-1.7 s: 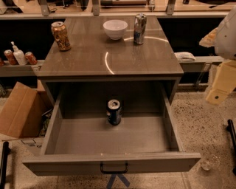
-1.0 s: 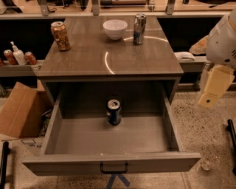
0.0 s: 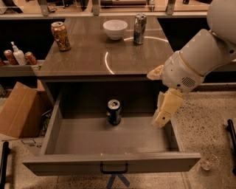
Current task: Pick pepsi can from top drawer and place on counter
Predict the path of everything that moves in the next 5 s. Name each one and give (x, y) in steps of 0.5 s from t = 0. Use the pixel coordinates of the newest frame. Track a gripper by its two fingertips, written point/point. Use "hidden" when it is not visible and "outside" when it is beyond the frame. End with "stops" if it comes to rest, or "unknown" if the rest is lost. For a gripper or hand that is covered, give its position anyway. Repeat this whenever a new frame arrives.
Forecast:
robot gripper with yellow fingers: (147, 76)/(155, 125) (146, 83)/(151, 129) (143, 85)/(145, 129) (138, 87)/(137, 128) (134, 88)/(129, 127) (132, 89)/(125, 127) (131, 90)/(125, 125) (130, 89)/(124, 123) (127, 88)/(123, 123) (124, 87)/(121, 123) (120, 88)/(118, 124)

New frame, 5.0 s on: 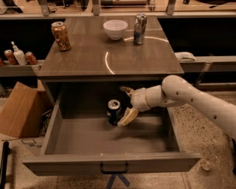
blue pepsi can: (114, 112) (114, 112) (114, 112) (116, 110) (124, 102) (129, 96) (131, 83) (134, 63) (136, 50) (138, 44) (138, 47)
robot gripper with yellow fingers: (120, 88)/(118, 124) (114, 91)/(113, 123) (110, 96)/(109, 118) (111, 97)/(110, 112) (117, 88)/(117, 105) (121, 82)/(121, 99) (123, 69)/(124, 86) (126, 47)/(126, 66) (130, 33)/(129, 50) (133, 26)/(131, 42) (134, 29)/(131, 43)

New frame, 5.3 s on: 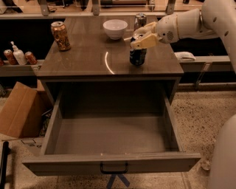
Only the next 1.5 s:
robot gripper with yellow fingers: (134, 32)/(131, 45) (133, 32)/(129, 45) (132, 31)/(128, 44) (136, 27)/(129, 49)

